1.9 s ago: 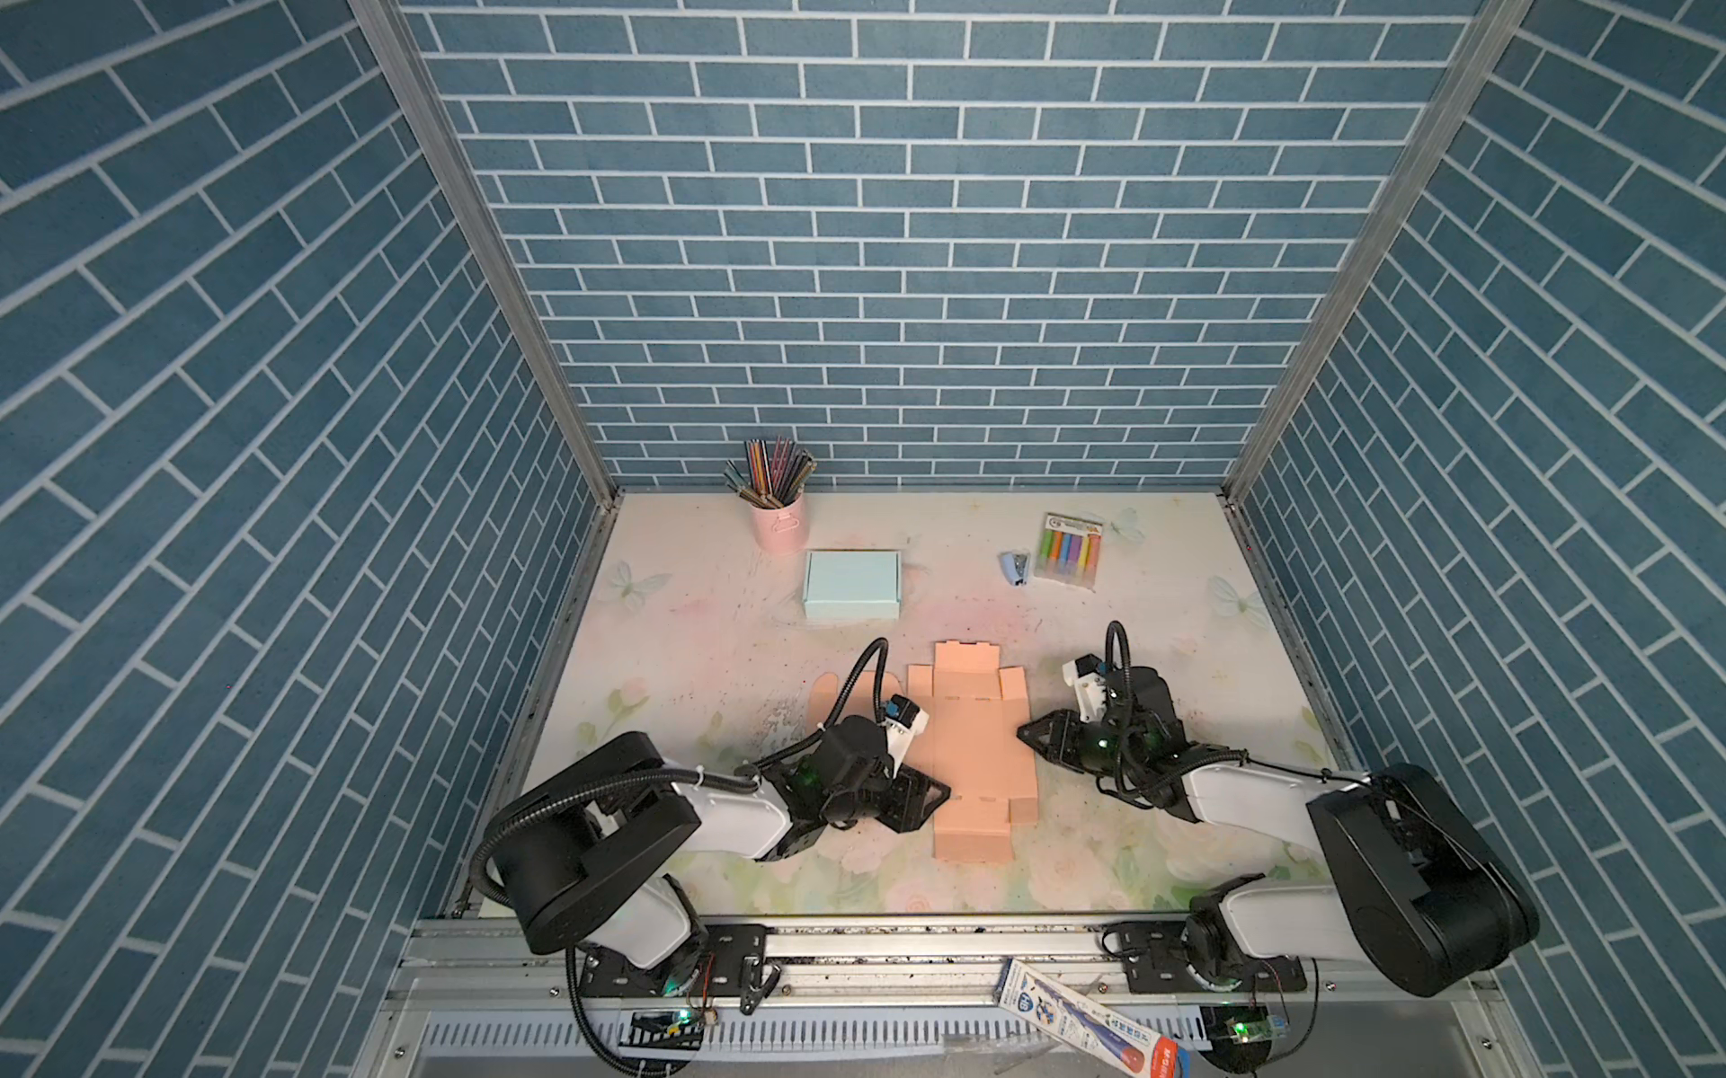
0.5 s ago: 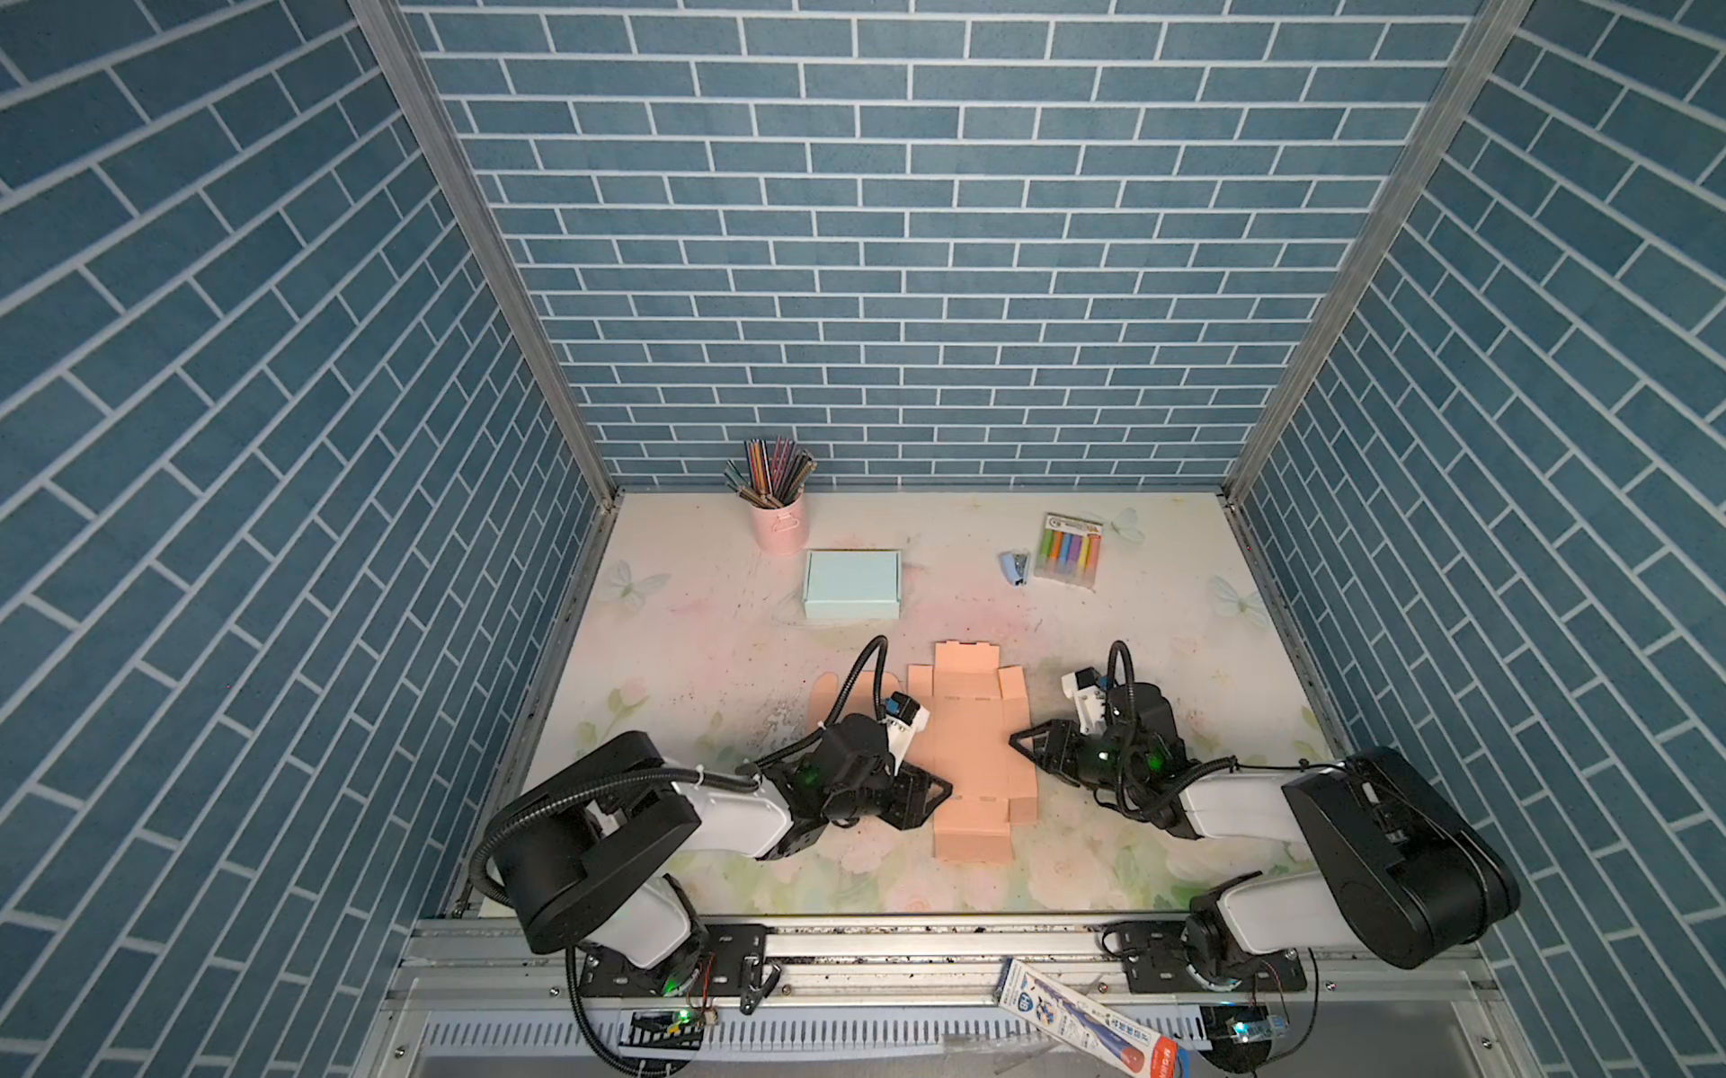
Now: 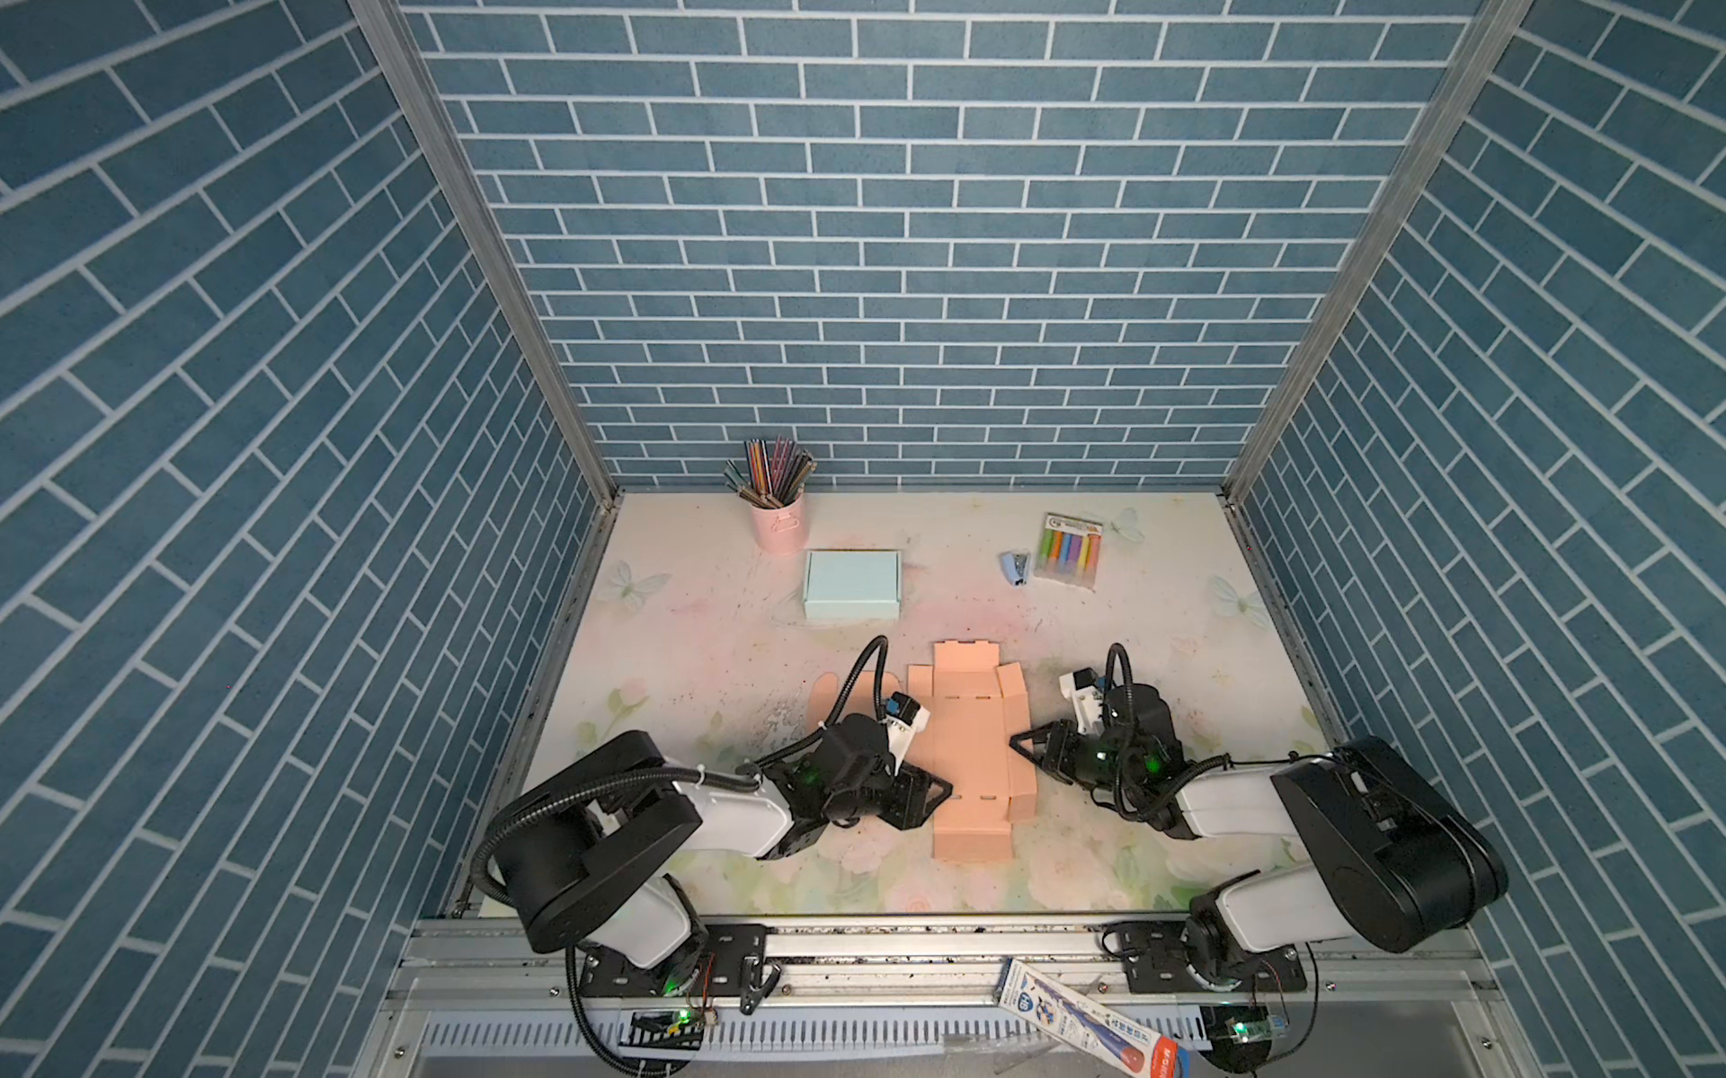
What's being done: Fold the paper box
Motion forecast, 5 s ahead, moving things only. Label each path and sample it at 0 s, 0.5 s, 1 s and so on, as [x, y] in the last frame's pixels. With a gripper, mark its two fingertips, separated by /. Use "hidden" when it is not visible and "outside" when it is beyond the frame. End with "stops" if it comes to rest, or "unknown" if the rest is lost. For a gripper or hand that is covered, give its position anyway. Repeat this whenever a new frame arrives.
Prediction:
robot's left gripper: [926, 778]/[951, 790] [935, 762]/[946, 769] [967, 669]/[967, 669] [978, 628]/[979, 629] [981, 634]/[981, 634] [985, 637]/[985, 637] [991, 650]/[991, 651] [971, 697]/[971, 698] [860, 664]/[861, 665] [857, 676]/[857, 676] [865, 692]/[866, 692]
robot's right gripper: [1011, 742]/[1016, 745] [1019, 746]/[1020, 747] [1018, 740]/[1019, 740] [1013, 739]/[1013, 739] [1009, 737]/[1010, 737] [1009, 737]/[1010, 737] [1013, 741]/[1015, 741] [1013, 731]/[1014, 730] [987, 717]/[988, 717] stops

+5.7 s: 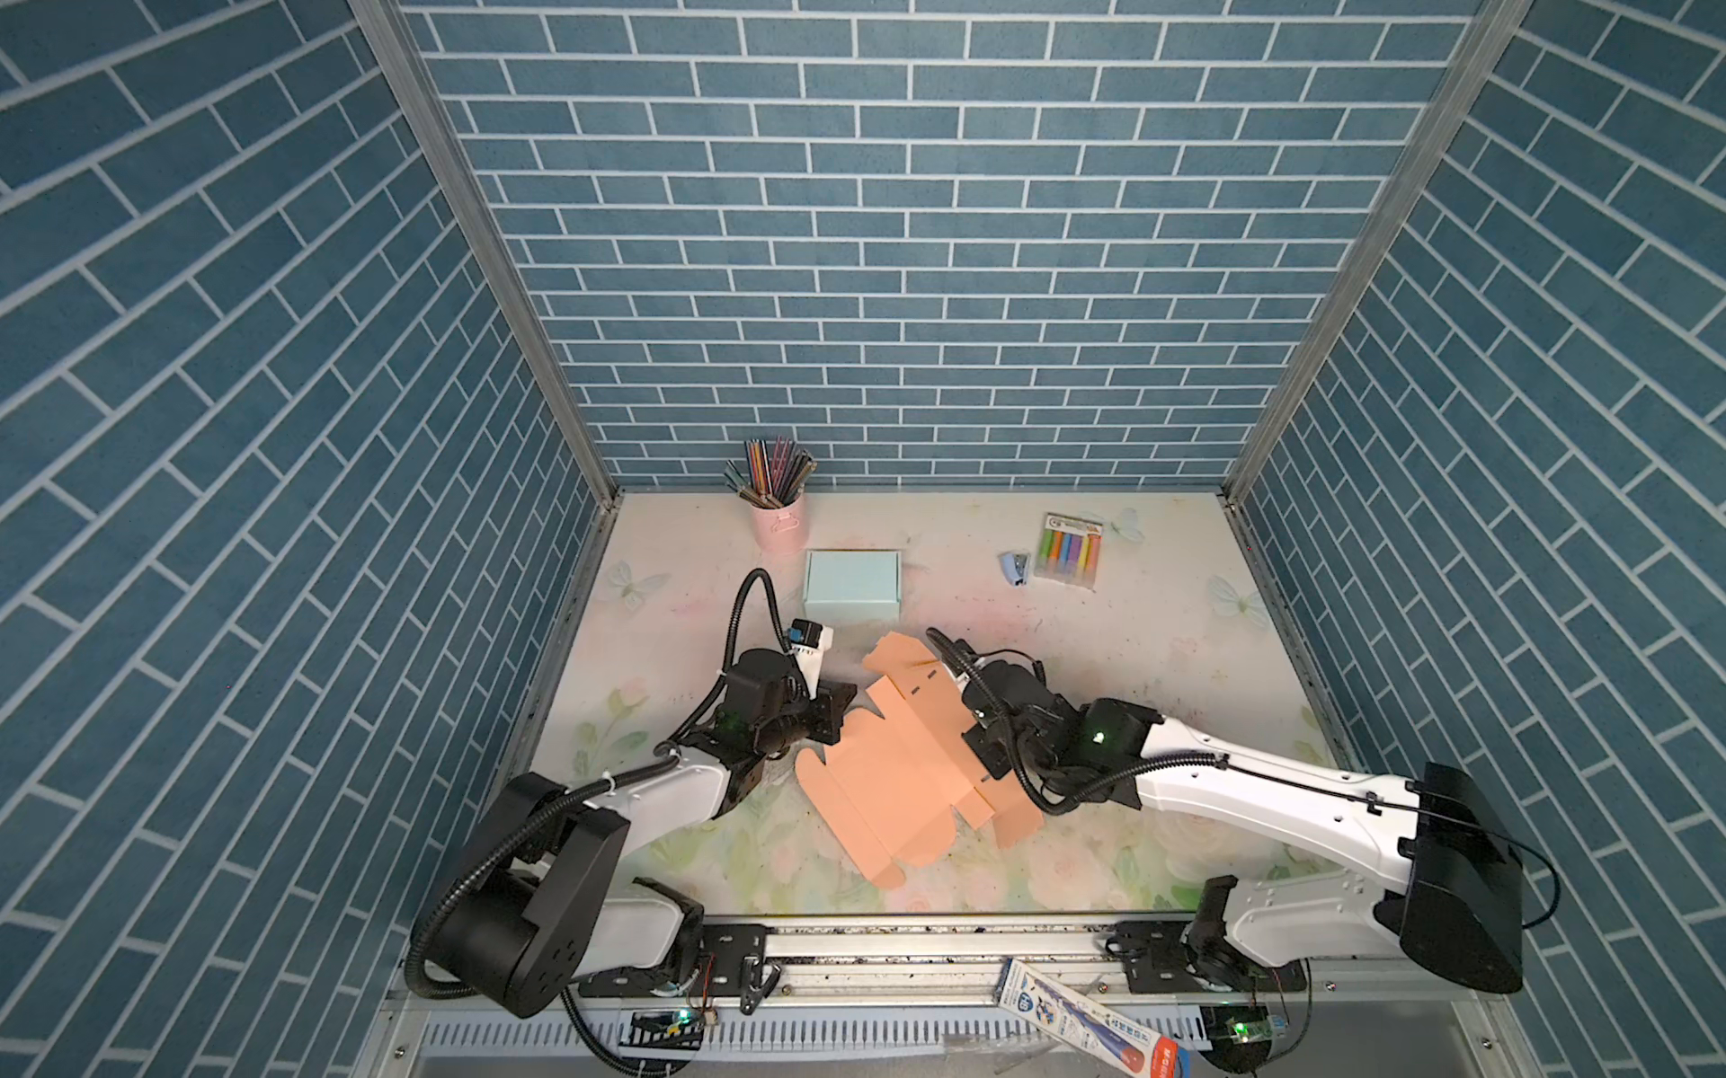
salmon pink paper box: [912, 763] [912, 764] [912, 767] [914, 775] [908, 800] [917, 800] [930, 783] [931, 782] [934, 785] [939, 788] [946, 792]
robot's left gripper: [855, 689]/[856, 689] [862, 690]/[863, 690] [879, 694]/[880, 694] [890, 720]/[890, 721] [881, 731]/[882, 731] [832, 705]/[832, 705] [820, 669]/[821, 669] [871, 676]/[872, 676] [881, 703]/[882, 703] [883, 719]/[884, 719] [886, 735]/[894, 739]

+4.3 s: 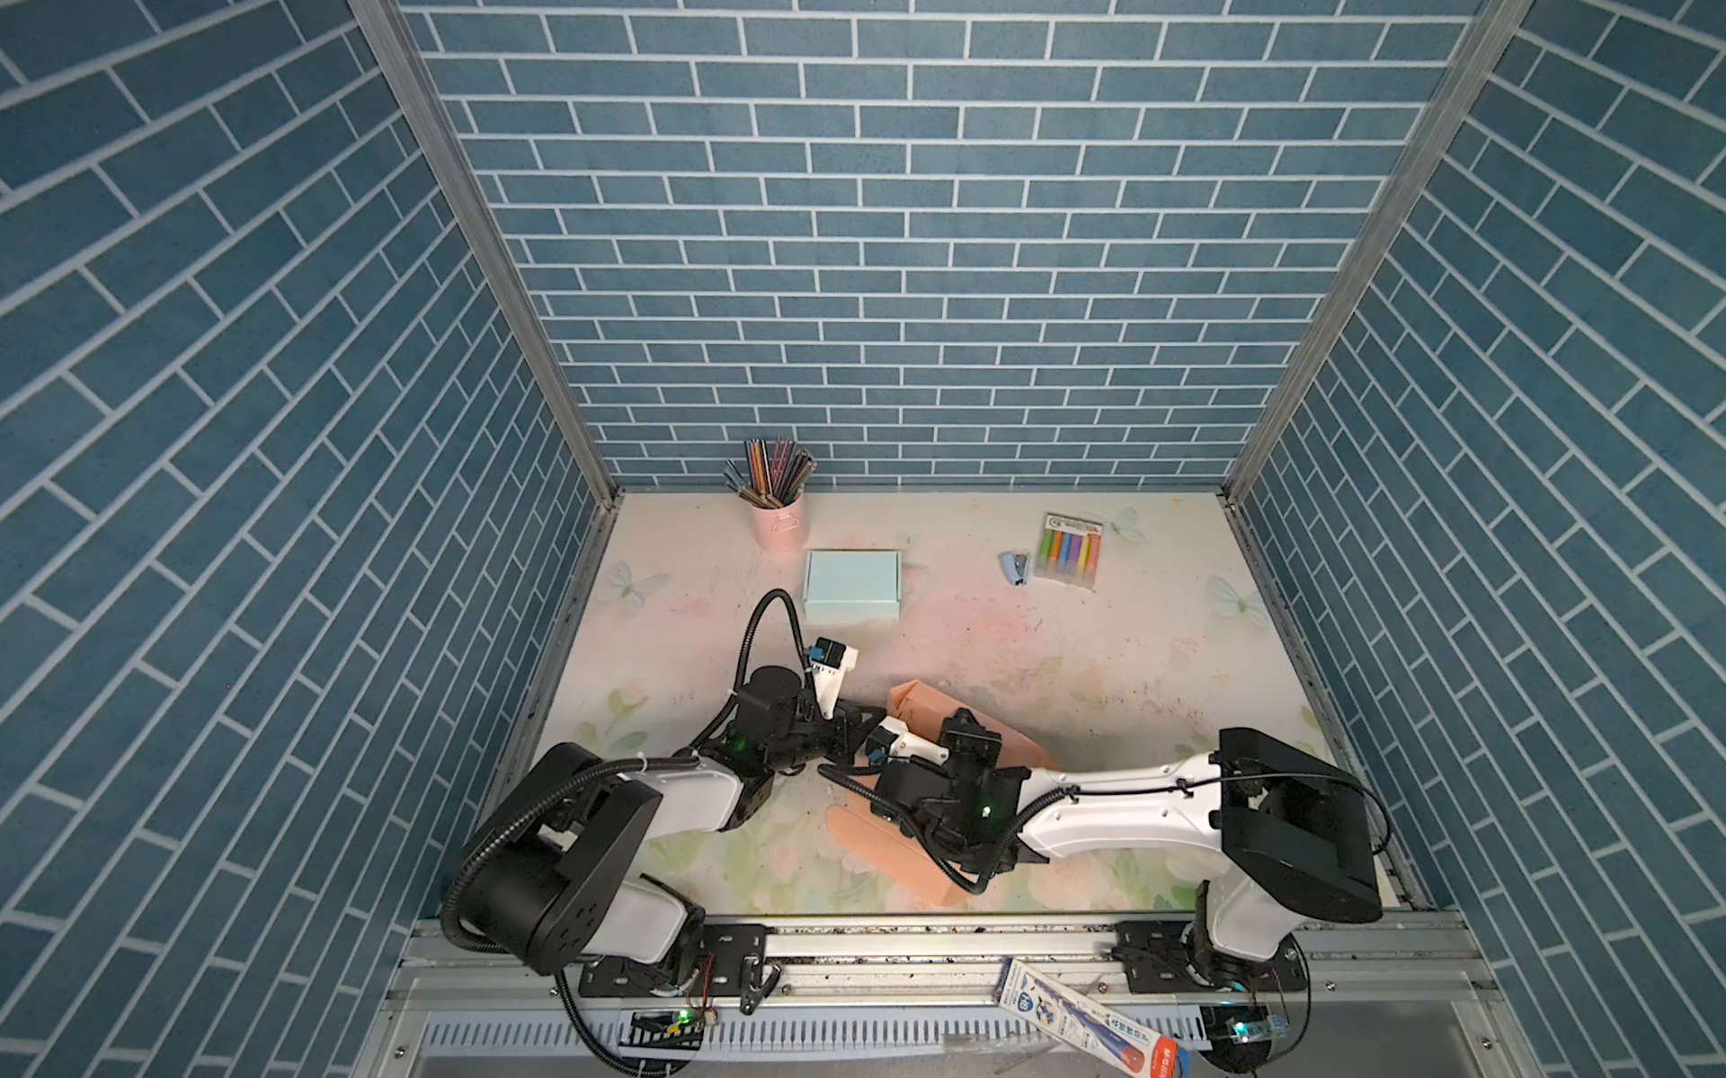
robot's left gripper: [885, 713]/[885, 713] [881, 727]/[887, 730] [880, 744]/[889, 750] [875, 747]/[889, 755] [875, 743]/[894, 758] [891, 742]/[909, 759] [895, 739]/[912, 755] [895, 732]/[907, 742] stops
robot's right gripper: [962, 713]/[962, 712] [962, 720]/[962, 718] [961, 723]/[961, 722] [956, 733]/[956, 732] [955, 734]/[955, 733] [955, 735]/[955, 734] [955, 734]/[955, 733] [954, 738]/[954, 737] [934, 756]/[938, 743] [944, 698]/[974, 672] [917, 722]/[940, 708]

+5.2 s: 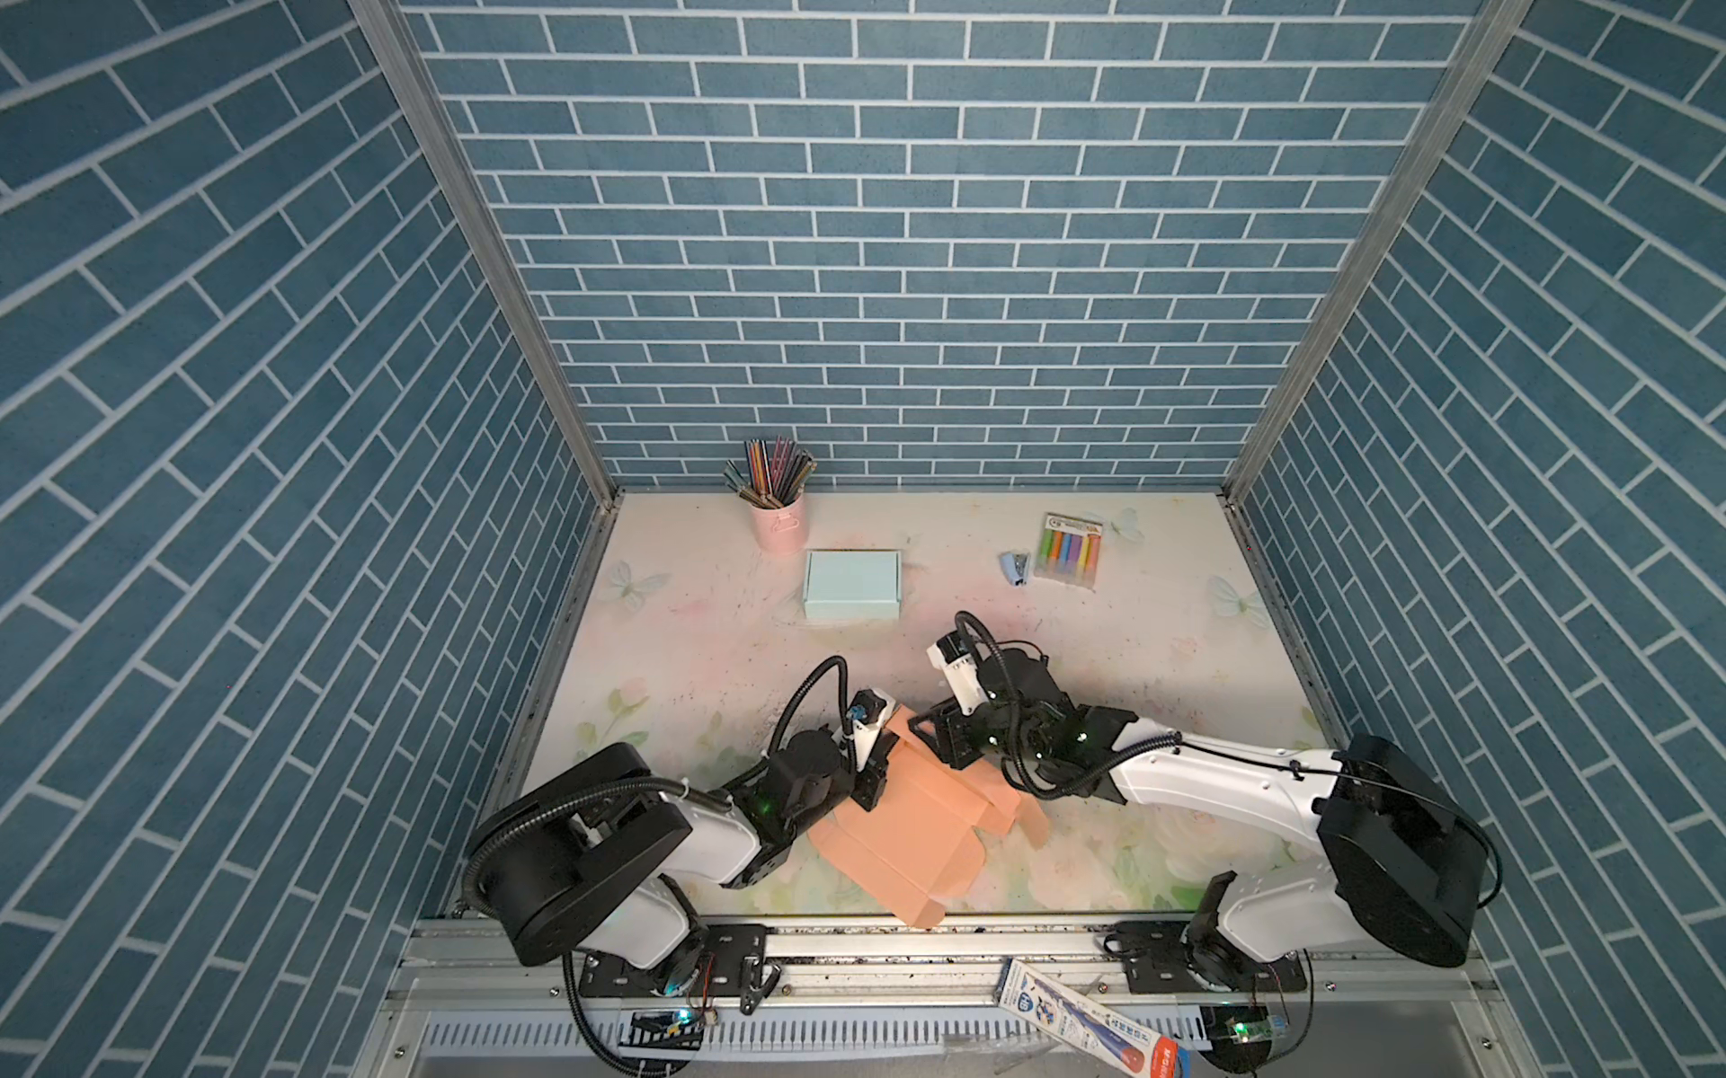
salmon pink paper box: [920, 814] [911, 822] [903, 831] [904, 832] [907, 831] [911, 830] [912, 830] [914, 825] [893, 773] stops
robot's left gripper: [892, 729]/[899, 735] [894, 732]/[899, 737] [892, 732]/[899, 738] [889, 740]/[895, 744] [883, 740]/[890, 746] [883, 738]/[888, 742] [882, 736]/[889, 741] [881, 734]/[885, 737] [837, 702]/[841, 702] stops
robot's right gripper: [910, 724]/[930, 714] [908, 736]/[921, 731] [905, 743]/[916, 740] [908, 741]/[918, 738] [911, 740]/[920, 738] [911, 739]/[919, 737] [912, 736]/[920, 734] [931, 725]/[939, 723] [982, 704]/[983, 704] [984, 694]/[984, 694] [964, 707]/[964, 706]

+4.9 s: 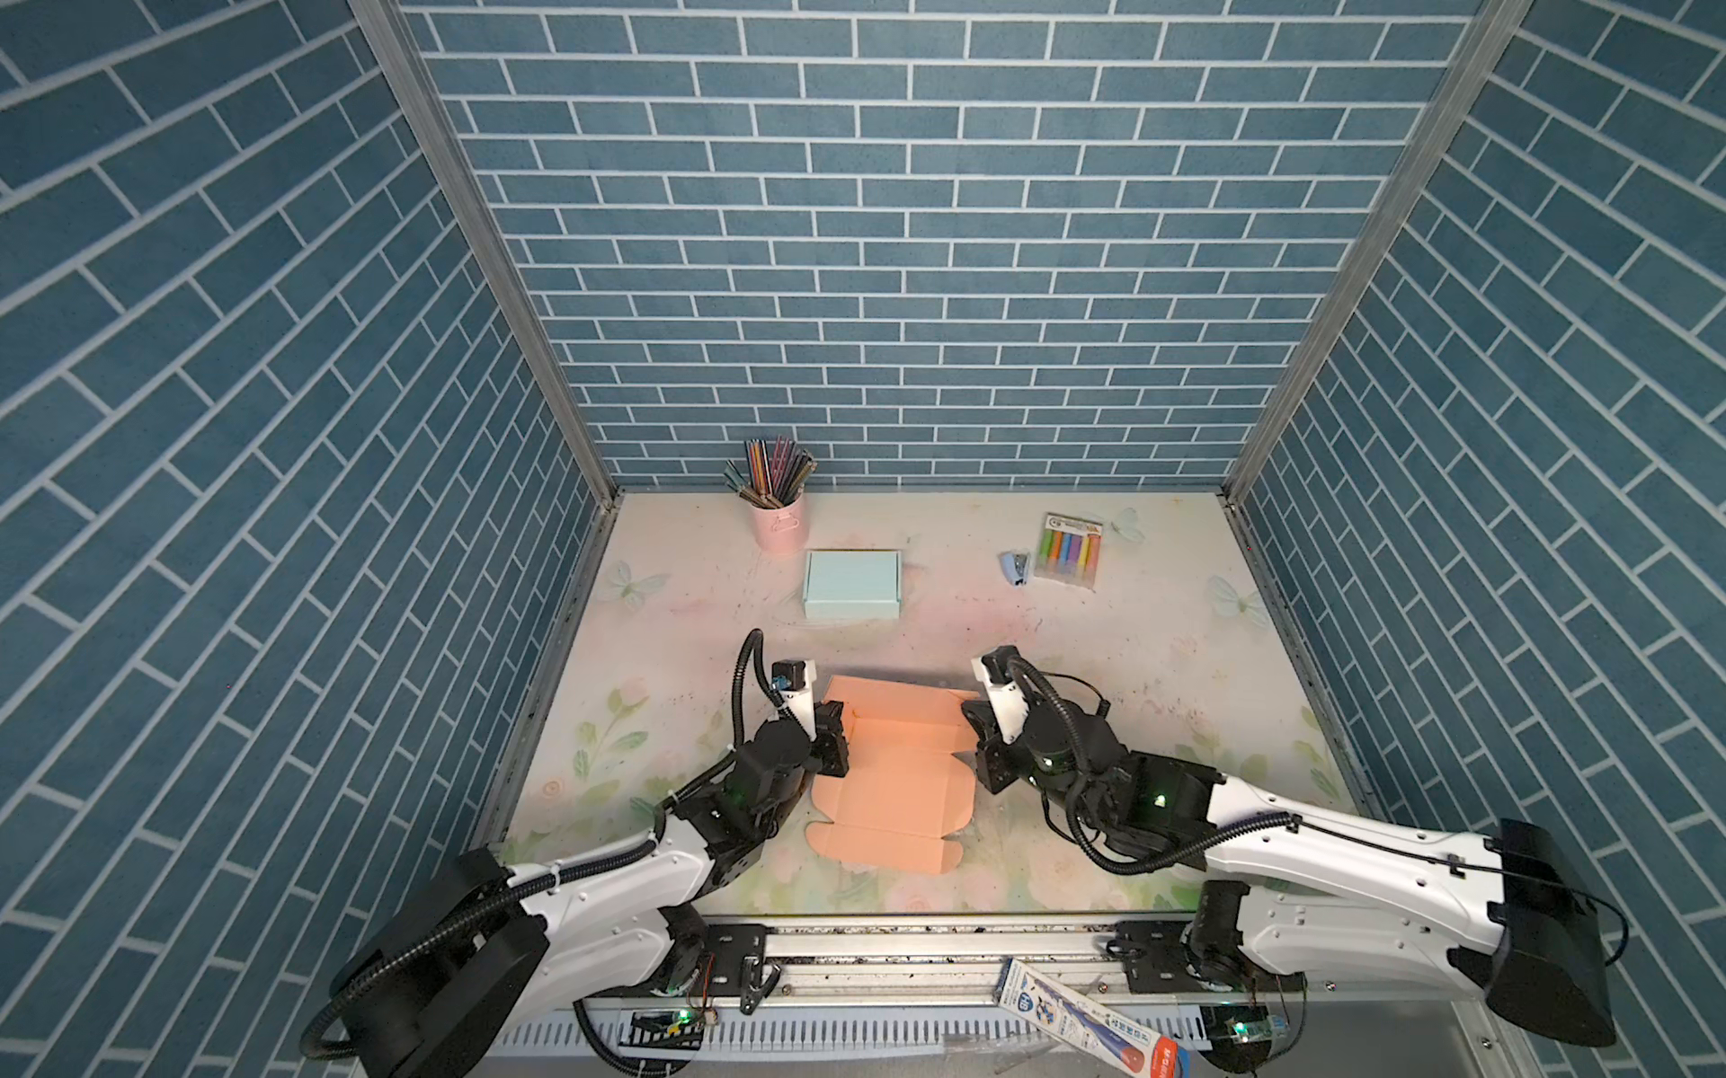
salmon pink paper box: [895, 771] [890, 769] [885, 768] [887, 765] [876, 760] [871, 743] [873, 742] [881, 747] [879, 750] [872, 759] [876, 780]
robot's left gripper: [837, 700]/[840, 700] [821, 697]/[825, 697] [822, 700]/[825, 700] [823, 698]/[827, 698] [813, 694]/[817, 694] [799, 683]/[802, 683] [808, 675]/[811, 674] [821, 686]/[823, 686] [822, 686]/[824, 686] [810, 691]/[813, 691] [832, 701]/[834, 702]
robot's right gripper: [966, 705]/[966, 705] [957, 698]/[958, 697] [948, 704]/[949, 703] [946, 695]/[947, 694] [944, 699]/[944, 699] [979, 729]/[980, 728] [966, 718]/[966, 717] [939, 697]/[939, 696] [923, 696]/[923, 695] [992, 701]/[1003, 684] [956, 718]/[969, 701]

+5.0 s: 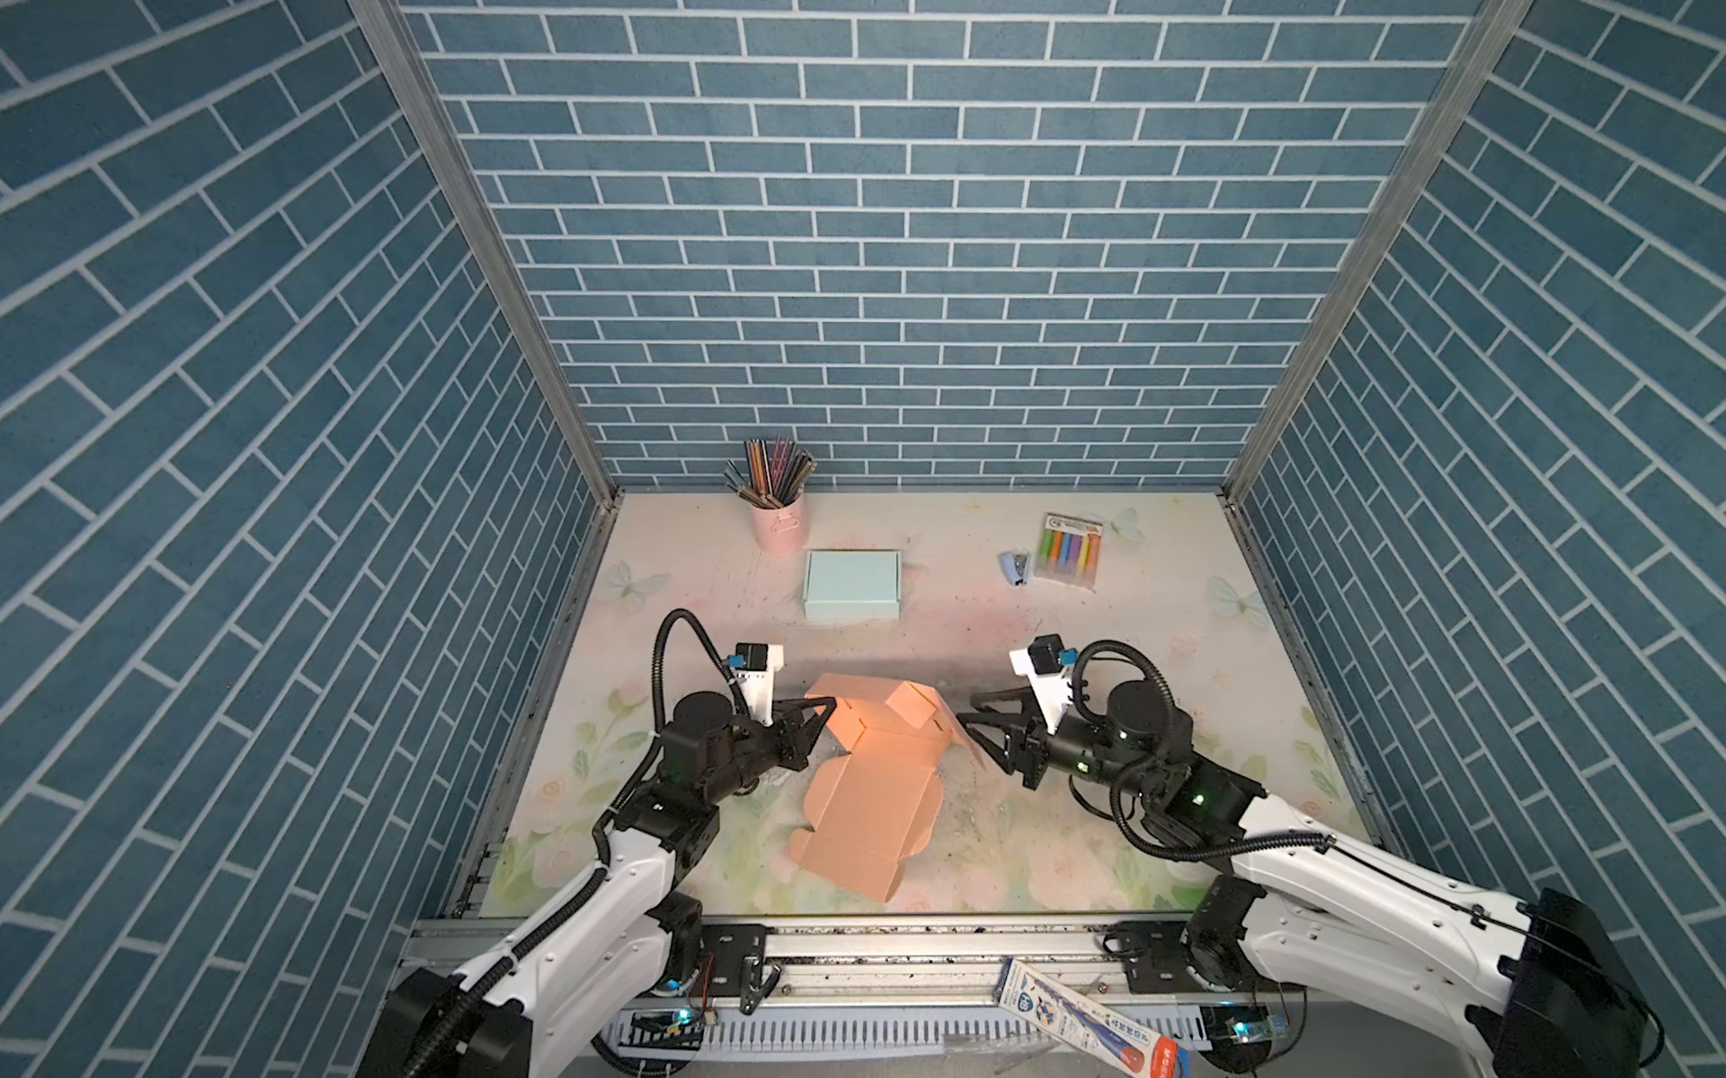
salmon pink paper box: [876, 779] [873, 788] [871, 776] [877, 770] [888, 772] [895, 773] [897, 773] [900, 779] [902, 787] [891, 804] [880, 821]
robot's left gripper: [831, 701]/[834, 701] [837, 709]/[839, 710] [825, 705]/[828, 705] [820, 705]/[823, 704] [827, 709]/[831, 709] [834, 709]/[838, 708] [839, 702]/[843, 701] [838, 694]/[842, 694] [869, 703]/[872, 704] [881, 737]/[884, 739] [875, 728]/[882, 733]
robot's right gripper: [958, 717]/[971, 700] [927, 744]/[937, 726] [900, 718]/[916, 701] [900, 698]/[917, 687] [919, 689]/[934, 680] [937, 675]/[940, 673] [927, 692]/[948, 681] [909, 714]/[959, 687] [967, 660]/[1003, 652] [935, 713]/[962, 709] [910, 731]/[932, 727]

